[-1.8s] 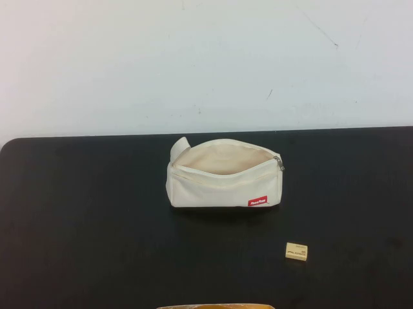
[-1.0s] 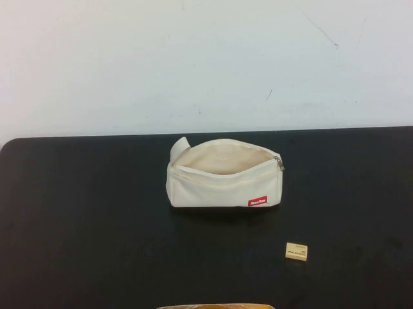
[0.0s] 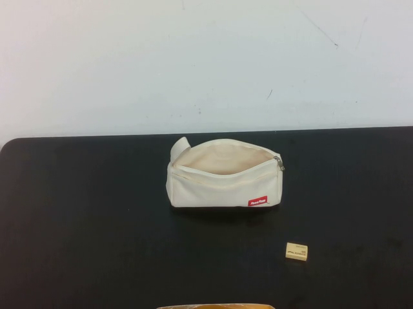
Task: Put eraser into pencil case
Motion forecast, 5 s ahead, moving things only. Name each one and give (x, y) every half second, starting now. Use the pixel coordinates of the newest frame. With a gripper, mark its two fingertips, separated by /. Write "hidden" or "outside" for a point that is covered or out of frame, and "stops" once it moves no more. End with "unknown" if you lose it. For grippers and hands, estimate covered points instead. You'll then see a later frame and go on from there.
small yellow eraser: (296, 252) (296, 252) (296, 252) (296, 252) (296, 252) (296, 252) (296, 252) (296, 252) (296, 252) (297, 253) (290, 203)
robot's right gripper: outside outside outside outside outside outside outside (352, 264)/(374, 247) (299, 259)/(307, 228) (296, 262)/(301, 245) (293, 225)/(297, 215)

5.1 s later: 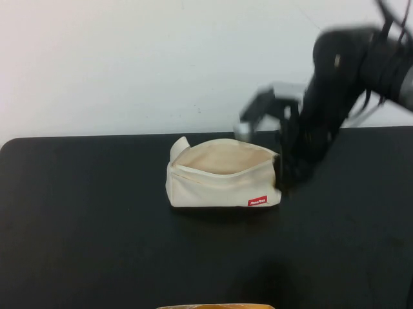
small yellow eraser: (287, 187) (230, 125) hidden hidden hidden hidden hidden hidden hidden hidden hidden
robot's right gripper: (281, 190)/(285, 181) (227, 130)/(236, 122) (239, 115)/(246, 107) outside outside outside outside outside outside outside outside

